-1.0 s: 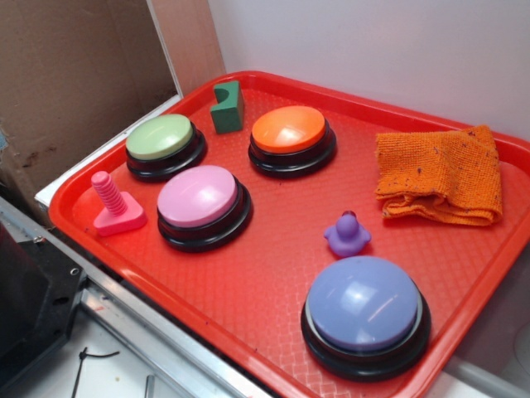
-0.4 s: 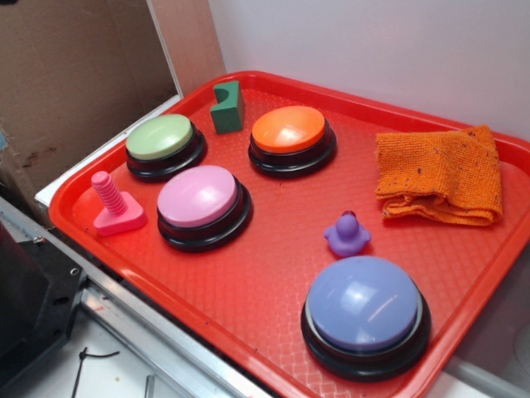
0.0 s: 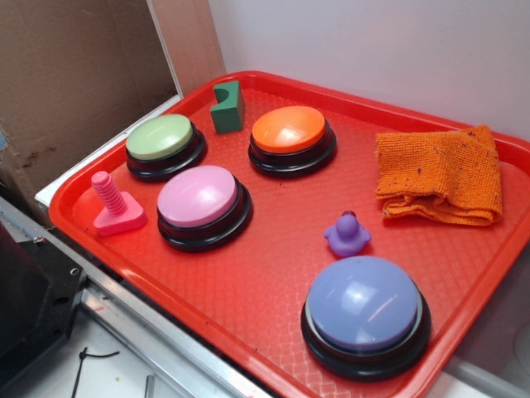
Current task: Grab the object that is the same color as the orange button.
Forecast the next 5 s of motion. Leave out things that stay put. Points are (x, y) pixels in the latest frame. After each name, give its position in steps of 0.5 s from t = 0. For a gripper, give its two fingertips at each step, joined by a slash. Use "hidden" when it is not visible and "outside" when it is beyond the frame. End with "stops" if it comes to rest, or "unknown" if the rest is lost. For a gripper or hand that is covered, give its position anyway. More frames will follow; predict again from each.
orange folded cloth: (440, 175) (440, 175) (440, 175) (440, 175) (440, 175) (440, 175) (440, 175) (439, 174) (435, 168) (392, 43) hidden
robot's right gripper: outside outside (302, 1)/(319, 28) (317, 10)/(328, 41) (379, 45)/(379, 86) (409, 112)/(409, 149) (402, 142)/(405, 177) (387, 165)/(392, 187) (384, 152)/(388, 164) (333, 32)/(348, 39) outside

